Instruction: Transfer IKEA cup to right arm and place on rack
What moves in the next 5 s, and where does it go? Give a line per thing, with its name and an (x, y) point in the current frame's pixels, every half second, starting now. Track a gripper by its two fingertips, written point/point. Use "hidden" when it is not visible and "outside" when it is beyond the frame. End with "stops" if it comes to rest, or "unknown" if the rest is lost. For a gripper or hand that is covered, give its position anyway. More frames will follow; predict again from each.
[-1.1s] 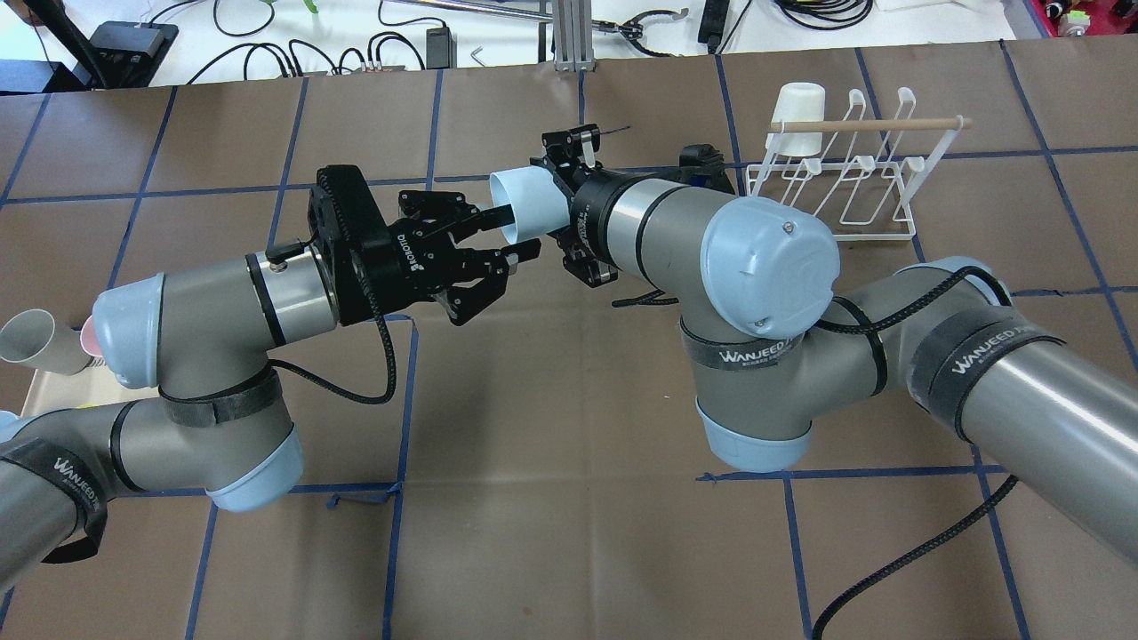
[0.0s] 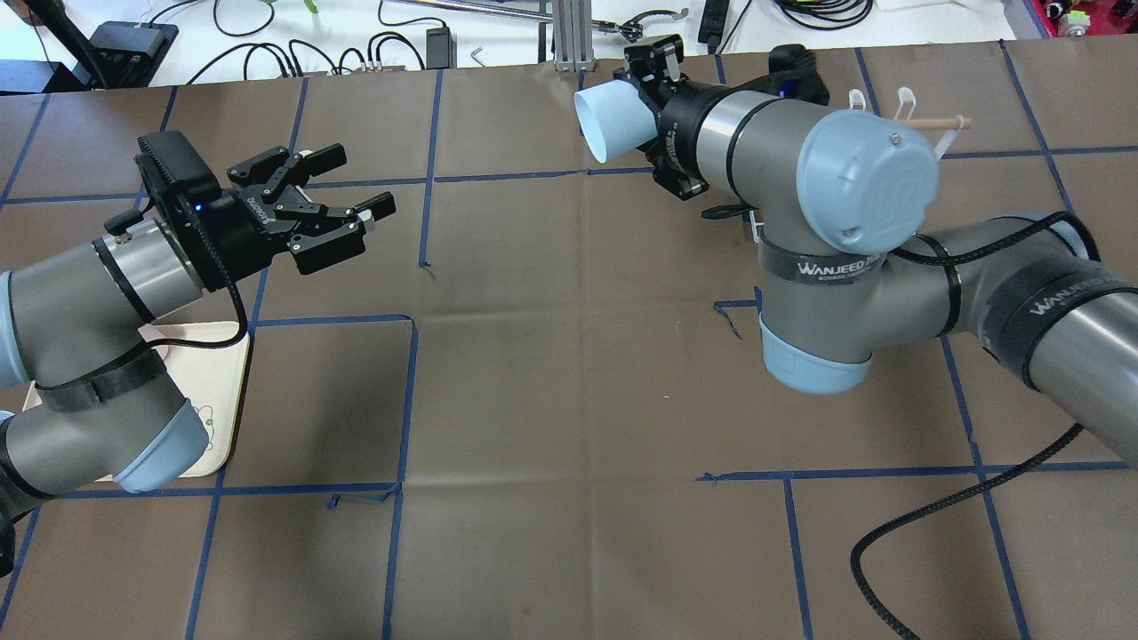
light blue cup: (615, 119) (729, 83) (830, 73) (906, 46) (964, 36) (956, 36) (938, 50) (921, 64) (905, 77) (886, 118) (888, 122)
robot's left gripper: (346, 151)/(392, 195) (291, 114)/(345, 142) (292, 112)/(356, 126) (269, 155)/(340, 164) (250, 207)/(330, 218) (240, 227)/(323, 232) (240, 230)/(326, 227) (248, 215)/(335, 208) (263, 223)/(349, 216) stops
robot's right gripper: (626, 74)/(639, 134) (729, 30)/(756, 79) (817, 26)/(864, 49) (889, 5)/(944, 9) (948, 2)/(1004, 0) (937, 12)/(991, 9) (913, 31)/(966, 29) (903, 50)/(953, 48) (884, 61)/(933, 59) (875, 70)/(941, 67) (884, 53)/(953, 51)

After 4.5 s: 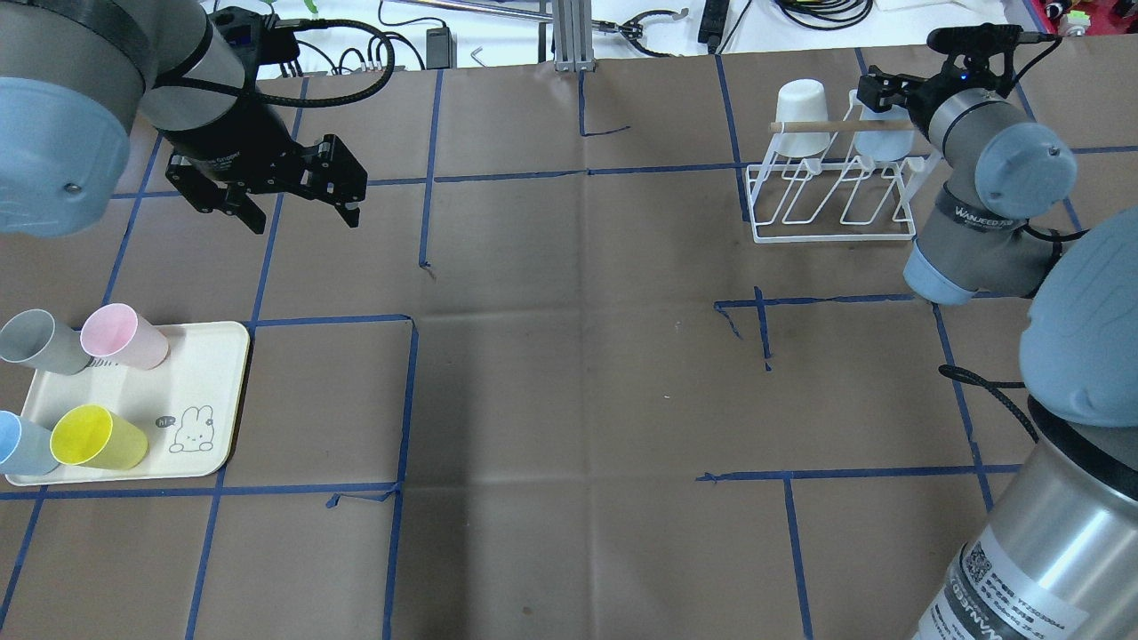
robot's right gripper: (875, 70)/(942, 67) (885, 49)/(955, 47) (884, 6)/(960, 5) (833, 45)/(908, 47) (781, 146)/(854, 151) (797, 220)/(879, 229) (802, 238)/(897, 246) (780, 249)/(877, 252) (778, 249)/(875, 252) (779, 248)/(874, 250) (784, 243)/(880, 243)

